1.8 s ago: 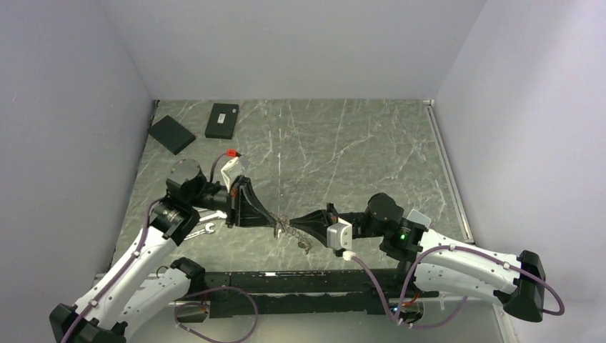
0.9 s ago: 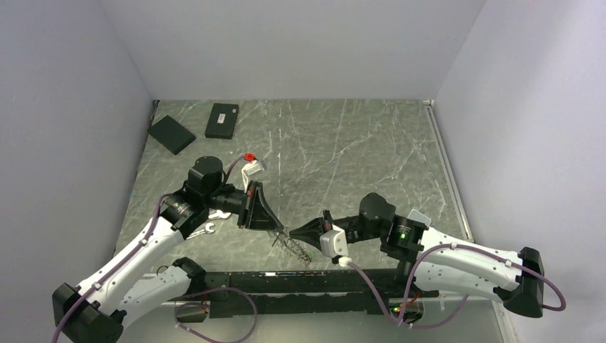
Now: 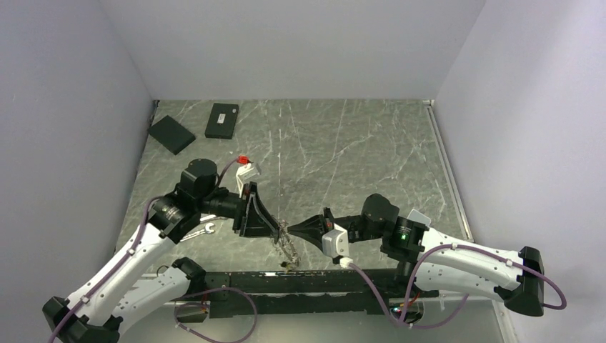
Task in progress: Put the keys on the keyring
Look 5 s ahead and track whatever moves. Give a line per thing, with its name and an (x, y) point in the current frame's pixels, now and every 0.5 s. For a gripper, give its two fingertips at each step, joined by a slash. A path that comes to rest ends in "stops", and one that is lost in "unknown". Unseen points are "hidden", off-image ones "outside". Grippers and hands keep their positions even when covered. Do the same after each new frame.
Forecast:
large metal keyring: (286, 243) (282, 239) (279, 235) (277, 230) (280, 231) (279, 232) (277, 233) (283, 227) (280, 222) (275, 220) (274, 217)
key with black tag: (276, 237) (273, 236) (271, 232) (268, 226) (268, 226) (267, 227) (266, 227) (264, 226) (260, 220) (256, 216) (255, 217)
keys with coloured tags: (288, 264) (296, 262) (292, 256) (285, 249) (293, 252) (285, 250) (284, 253) (297, 244) (296, 237) (292, 233) (292, 230)
robot's left gripper: (277, 227)/(278, 234) (270, 216)/(271, 229) (270, 213)/(271, 227) (266, 209)/(268, 227) (269, 212)/(270, 223) (271, 213)/(272, 222) (274, 215)/(275, 219) (278, 217)/(278, 217) (275, 213)/(275, 213) (271, 200)/(271, 200) (268, 204)/(268, 204)
robot's right gripper: (288, 231)/(288, 230) (286, 231)/(286, 230) (283, 222)/(283, 222) (277, 221)/(277, 220) (276, 220)/(276, 220) (276, 217)/(276, 217) (276, 217)/(276, 217) (278, 215)/(278, 215) (277, 218)/(280, 198) (274, 218)/(280, 194) (274, 213)/(274, 211)

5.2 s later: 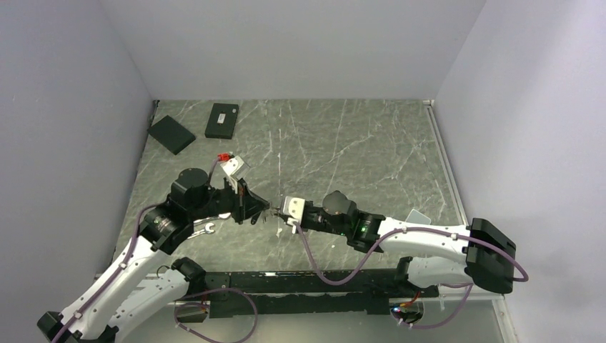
key with black tag: (256, 217) (259, 219) (263, 221) (264, 220) (266, 225) (268, 227) (269, 227) (270, 219) (271, 214) (270, 211) (269, 209)
keys with coloured tags: (294, 226) hidden hidden hidden hidden hidden (275, 235) (288, 240) (284, 243) (282, 240) (282, 232)
robot's left gripper: (269, 205)/(269, 205) (268, 210)/(268, 210) (268, 214)/(268, 214) (265, 214)/(265, 214) (270, 219)/(270, 219) (272, 219)/(272, 219) (272, 218)/(272, 218) (273, 212)/(273, 212) (274, 210)/(274, 210) (271, 202)/(271, 202) (269, 200)/(269, 200)
robot's right gripper: (275, 211)/(275, 210) (277, 213)/(277, 211) (277, 215)/(278, 213) (274, 212)/(274, 211) (278, 211)/(279, 210) (283, 212)/(284, 207) (289, 218)/(295, 200) (297, 226)/(307, 204) (290, 232)/(295, 212) (270, 235)/(272, 222) (259, 226)/(261, 219)

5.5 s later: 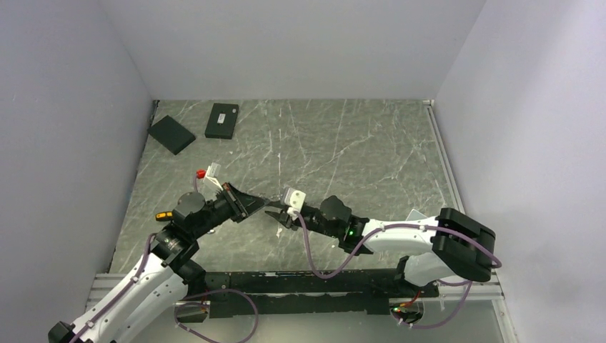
large metal keyring: (275, 209) (273, 210) (271, 212) (273, 210) (273, 209) (273, 206) (273, 206) (271, 205) (268, 204) (267, 203) (264, 200)
robot's right gripper: (265, 210)/(268, 203) (267, 208)/(270, 200) (271, 202)/(275, 195) (270, 205)/(272, 198) (266, 208)/(269, 201) (265, 205)/(269, 197) (262, 200)/(265, 194) (261, 203)/(265, 195) (262, 201)/(265, 196) stops

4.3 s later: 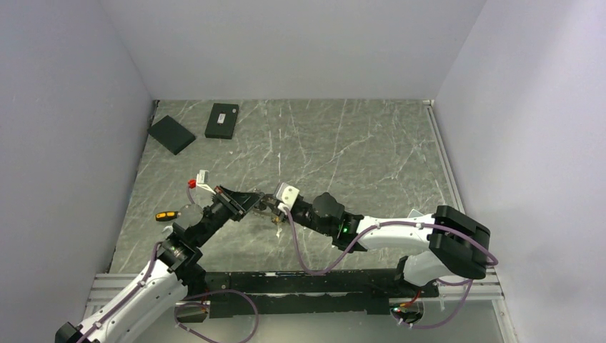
large metal keyring: (268, 205) (265, 202) (266, 201) (271, 202) (269, 195) (267, 190) (268, 191) (269, 191) (270, 194) (271, 197) (273, 201)
key with black tag: (261, 203) (260, 202) (261, 203) (263, 204) (265, 197) (268, 191) (269, 193) (270, 194) (267, 197) (264, 199) (266, 203)
robot's left gripper: (262, 193)/(262, 193) (262, 192)/(262, 192) (260, 191)/(260, 191) (254, 193)/(261, 190) (251, 201)/(261, 205) (262, 197)/(268, 203) (264, 192)/(273, 201) (273, 193)/(276, 198) (269, 196)/(269, 196) stops
robot's right gripper: (262, 201)/(265, 196) (260, 201)/(263, 195) (261, 195)/(261, 195) (266, 199)/(266, 198) (270, 177)/(270, 177) (272, 181)/(272, 180) (272, 182)/(273, 182) (273, 183)/(273, 182) (274, 185)/(274, 185) (274, 188)/(274, 188) (274, 195)/(274, 194)

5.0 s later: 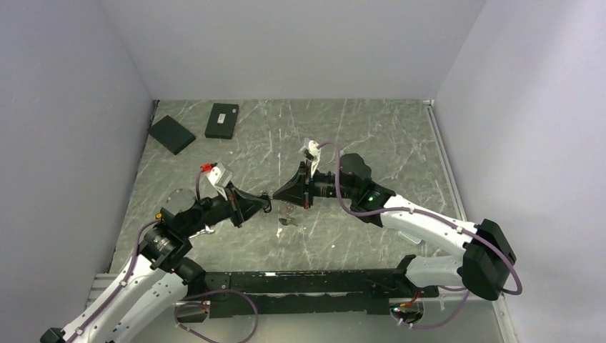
large metal keyring: (273, 201) (268, 203) (266, 209) (257, 216) (253, 219) (254, 218) (256, 217) (260, 212) (263, 208) (267, 213) (263, 215)
key with black tag: (266, 203) (261, 204) (259, 211) (259, 219) (260, 221) (261, 220) (261, 220) (263, 217) (265, 214) (269, 212) (263, 210)
keys with coloured tags: (287, 222) (280, 217) (277, 223) (273, 224) (273, 223) (272, 224) (276, 227) (277, 221) (280, 214) (287, 219) (287, 222)
robot's left gripper: (266, 200)/(266, 200) (261, 203)/(261, 203) (258, 212)/(258, 212) (264, 213)/(264, 213) (259, 218)/(259, 218) (258, 220)/(258, 220) (265, 214)/(265, 214) stops
robot's right gripper: (274, 195)/(274, 194) (272, 196)/(272, 196) (271, 204)/(271, 204) (267, 211)/(267, 211) (268, 208)/(268, 207) (269, 205)/(269, 204) (271, 209)/(271, 209) (274, 204)/(274, 204) (276, 200)/(276, 199) stops

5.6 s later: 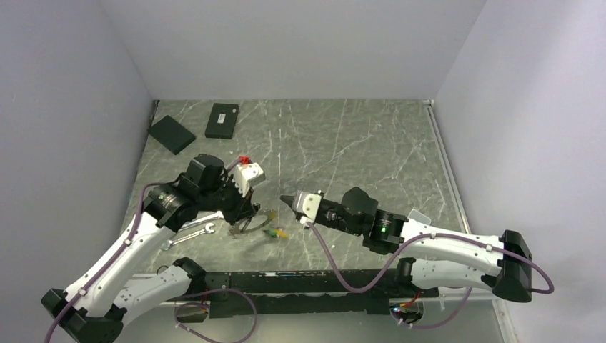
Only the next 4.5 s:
large metal keyring: (252, 221) (256, 222) (256, 223) (257, 226) (260, 228) (258, 224) (256, 216) (260, 215) (264, 214) (266, 215)
keys with coloured tags: (276, 233) (274, 233) (276, 228) (276, 221) (279, 225) (272, 230) (282, 222) (281, 224) (285, 219) (287, 223)
robot's right gripper: (281, 197)/(281, 197) (279, 203)/(280, 198) (271, 226)/(273, 209) (264, 220)/(265, 207) (260, 212)/(260, 208) (260, 208)/(260, 208) (265, 204)/(265, 203) (268, 203)/(268, 203) stops

